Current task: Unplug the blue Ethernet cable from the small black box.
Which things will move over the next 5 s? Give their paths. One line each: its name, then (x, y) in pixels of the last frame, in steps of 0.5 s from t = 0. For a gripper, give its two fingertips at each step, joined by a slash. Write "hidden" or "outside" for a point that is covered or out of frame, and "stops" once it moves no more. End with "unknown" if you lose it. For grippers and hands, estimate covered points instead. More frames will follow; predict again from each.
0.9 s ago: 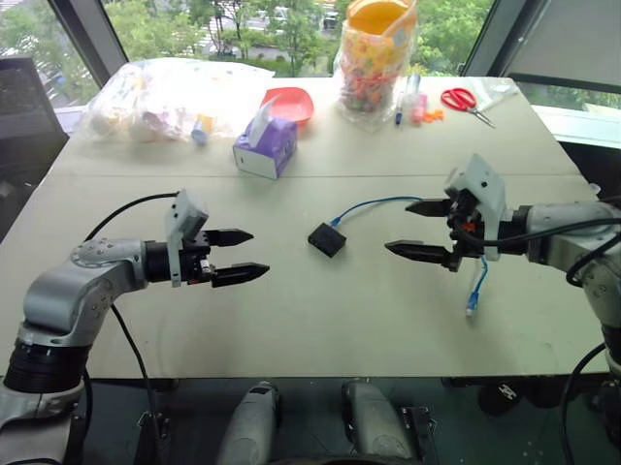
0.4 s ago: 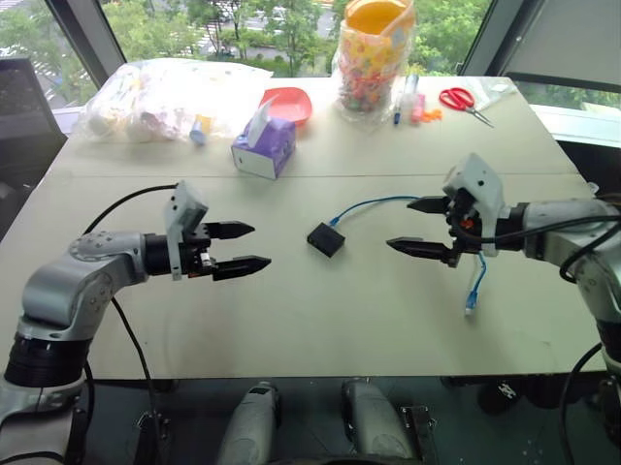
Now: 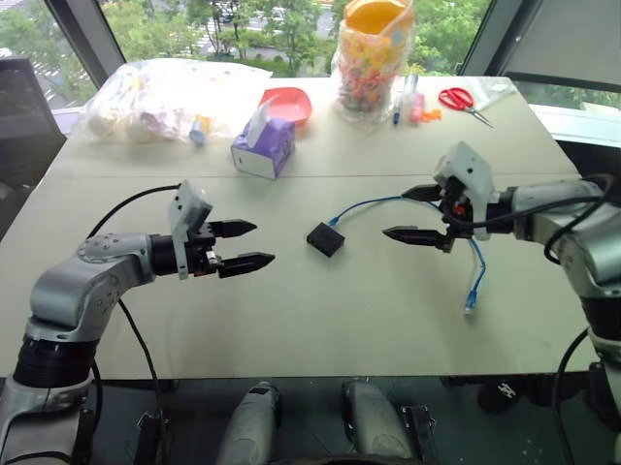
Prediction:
small black box: (326, 239) (318, 239) (316, 239) (294, 228) (292, 218) (290, 208) (280, 209) (273, 225) (274, 228) (275, 233) (272, 238)
blue Ethernet cable: (439, 215) (432, 213) (430, 213) (421, 215) (420, 214) (419, 213) (412, 218) (410, 226) (412, 228) (414, 231) (420, 234)
left gripper: (257, 227)/(276, 257) (263, 226)/(282, 256) (255, 226)/(278, 256) (253, 222)/(277, 253) (273, 214)/(288, 235) (293, 206)/(300, 216) (297, 209)/(300, 212) (290, 226)/(293, 231) (290, 230)/(293, 234) (290, 236)/(293, 241) (288, 242)/(291, 246)
right gripper: (401, 195)/(382, 232) (352, 185)/(342, 219) (327, 206)/(325, 230) (315, 222)/(314, 228) (315, 207)/(315, 214) (315, 192)/(317, 200) (316, 183)/(313, 204) (305, 192)/(295, 227) (298, 209)/(290, 235) (299, 221)/(293, 237) (307, 230)/(303, 240)

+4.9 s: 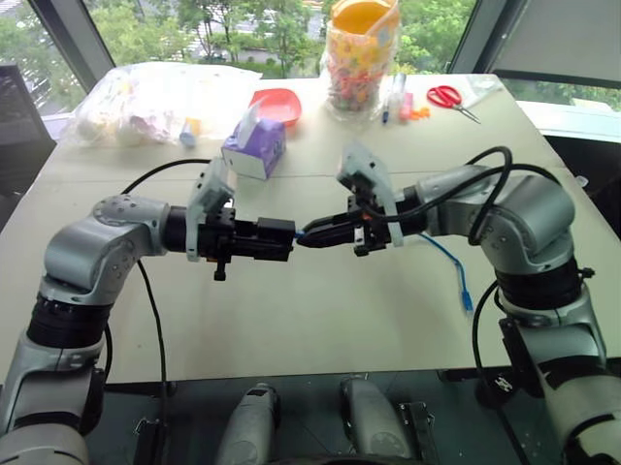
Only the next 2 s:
small black box: (275, 239) (261, 231) (274, 228) (294, 227) (285, 234)
blue Ethernet cable: (416, 234) (436, 231) (437, 226) (434, 221) (430, 221)
left gripper: (290, 243)/(293, 248) (278, 235)/(281, 240) (288, 229)/(292, 234) (305, 224)/(310, 230) (278, 227)/(296, 247)
right gripper: (301, 231)/(296, 240) (333, 228)/(329, 237) (347, 212)/(334, 225) (357, 193)/(331, 210) (374, 206)/(344, 223)

